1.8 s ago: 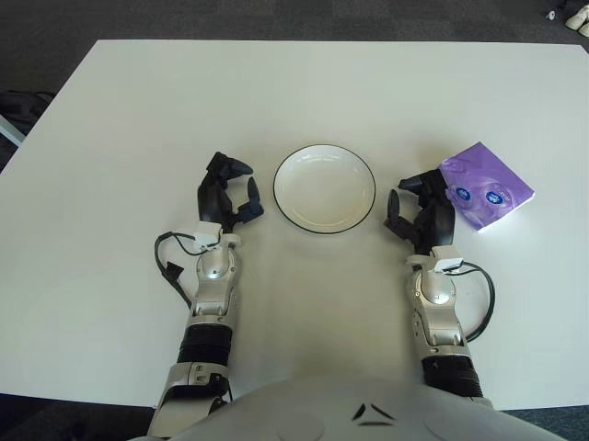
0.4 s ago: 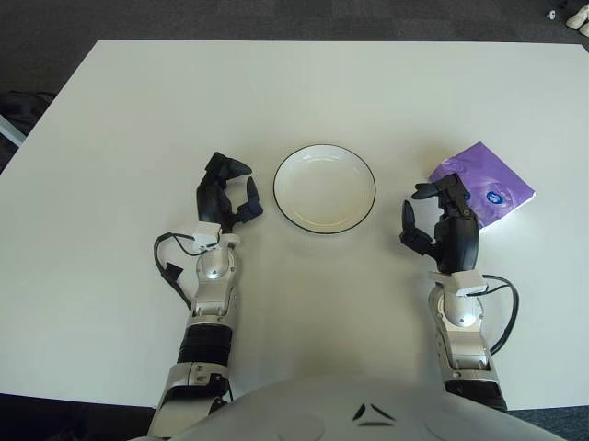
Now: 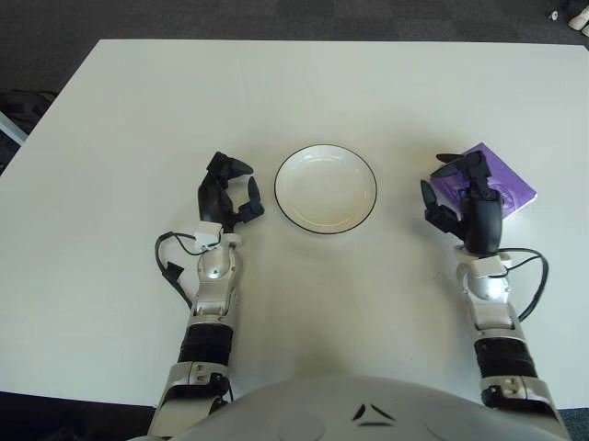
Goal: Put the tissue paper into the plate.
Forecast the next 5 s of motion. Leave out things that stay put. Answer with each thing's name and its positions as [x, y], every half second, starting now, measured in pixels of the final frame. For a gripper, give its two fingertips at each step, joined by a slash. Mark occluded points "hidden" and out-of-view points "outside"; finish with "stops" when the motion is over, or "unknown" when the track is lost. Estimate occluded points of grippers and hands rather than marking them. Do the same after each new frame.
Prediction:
right gripper: [422, 181]/[432, 175] [454, 174]/[471, 131] [456, 185]/[515, 122] [453, 186]/[514, 119] [456, 188]/[519, 120] [486, 186]/[549, 100] [485, 190]/[532, 103] [483, 194]/[515, 106] [482, 198]/[498, 109] [472, 204]/[478, 116] [462, 210]/[458, 123]

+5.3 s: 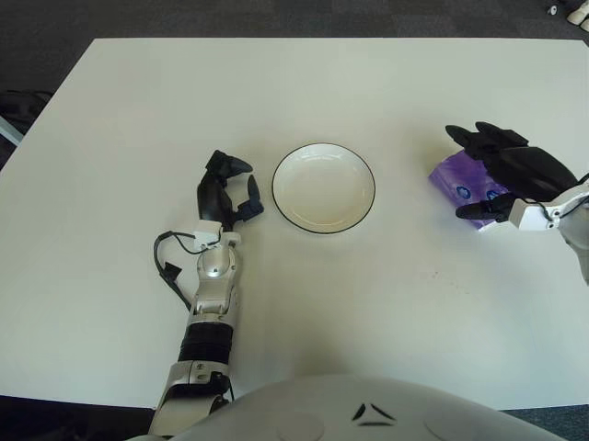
purple tissue pack: [481, 185] [481, 184] [481, 177] [480, 177] [479, 177] [476, 178] [472, 180] stops
left gripper: [251, 175]/[252, 169] [249, 176]/[249, 170] [247, 178]/[248, 171] [245, 179]/[245, 172] [242, 179]/[243, 173] [241, 180]/[241, 173] [240, 182]/[239, 173] [239, 183]/[238, 174] stops
right gripper: [456, 213]/[446, 128] [445, 213]/[436, 140] [442, 202]/[437, 131] [440, 195]/[440, 138] [438, 188]/[442, 144] [442, 182]/[449, 155] [446, 175]/[458, 167] [451, 169]/[466, 179] [448, 165]/[457, 169] [442, 161]/[445, 152] [440, 159]/[436, 136]

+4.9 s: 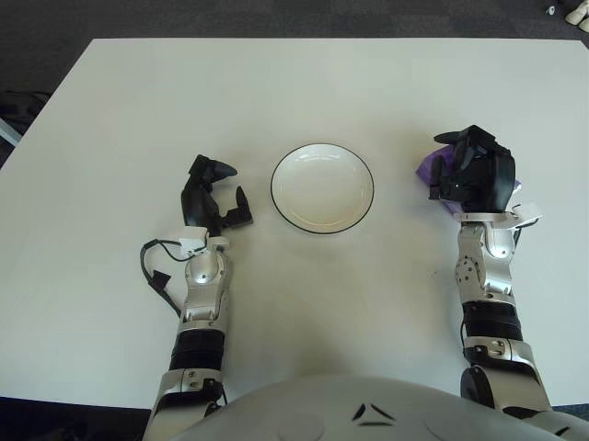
purple tissue pack: [467, 178] [468, 178] [468, 178] [468, 178] [468, 178] [468, 178] [468, 178] [468, 178] [467, 177] [466, 172] [466, 166]
right gripper: [438, 157]/[434, 139] [449, 169]/[441, 126] [460, 181]/[448, 113] [471, 192]/[451, 106] [478, 203]/[443, 121] [485, 214]/[436, 136] [485, 224]/[427, 152] [484, 231]/[422, 162] [476, 234]/[417, 166] [463, 229]/[413, 163] [457, 221]/[415, 153]

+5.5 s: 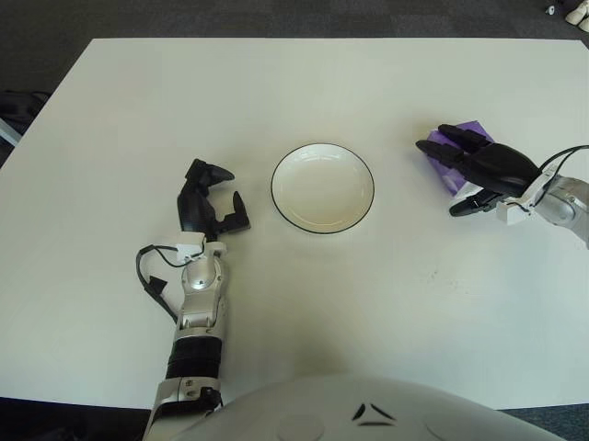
purple tissue pack: [466, 160] [462, 161] [455, 170] [439, 180] [424, 183] [413, 184] [402, 183] [392, 182] [385, 211] [384, 231] [385, 234]
white plate with dark rim: [324, 188] [324, 188] [324, 188] [324, 188] [324, 188] [322, 189] [320, 189] [317, 189] [302, 195] [297, 198] [297, 198]
right gripper: [450, 212]/[417, 143] [441, 199]/[421, 148] [437, 200]/[431, 176] [424, 206]/[426, 192] [416, 201]/[423, 190] [413, 196]/[422, 187] [415, 192]/[424, 183] [417, 188]/[425, 179] [407, 187]/[392, 159] [388, 155]/[382, 132] [378, 134]/[384, 123]

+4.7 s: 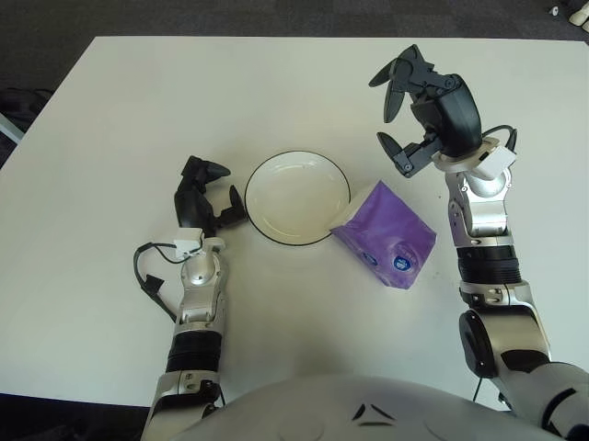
right gripper: [378, 134]/[387, 121] [377, 135]/[383, 124] [368, 138]/[368, 130] [354, 150]/[344, 134] [369, 161]/[352, 125] [381, 175]/[358, 119] [384, 202]/[361, 128] [387, 225]/[362, 137] [387, 236]/[361, 146] [387, 247]/[360, 155] [382, 262]/[354, 169]

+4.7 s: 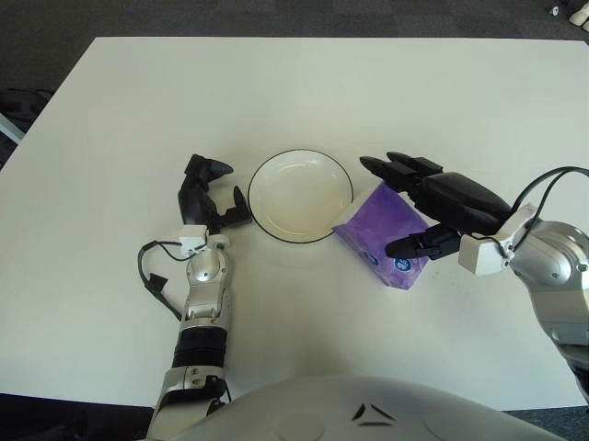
purple tissue pack: [386, 234] [384, 239] [383, 244] [382, 246] [382, 246] [382, 246] [382, 247] [385, 251] stops
left gripper: [237, 186]/[232, 170] [237, 187]/[232, 171] [237, 187]/[233, 171] [238, 188]/[234, 172] [238, 190]/[234, 174] [238, 193]/[234, 175] [238, 195]/[234, 178] [238, 198]/[233, 181] [237, 200]/[233, 184] stops
right gripper: [387, 250]/[361, 159] [378, 271]/[349, 176] [374, 285]/[342, 190] [372, 286]/[344, 192] [369, 281]/[350, 184] [365, 276]/[356, 176] [369, 283]/[358, 186] [375, 291]/[359, 200] [378, 294]/[359, 207] [373, 288]/[359, 204] [369, 283]/[360, 199]

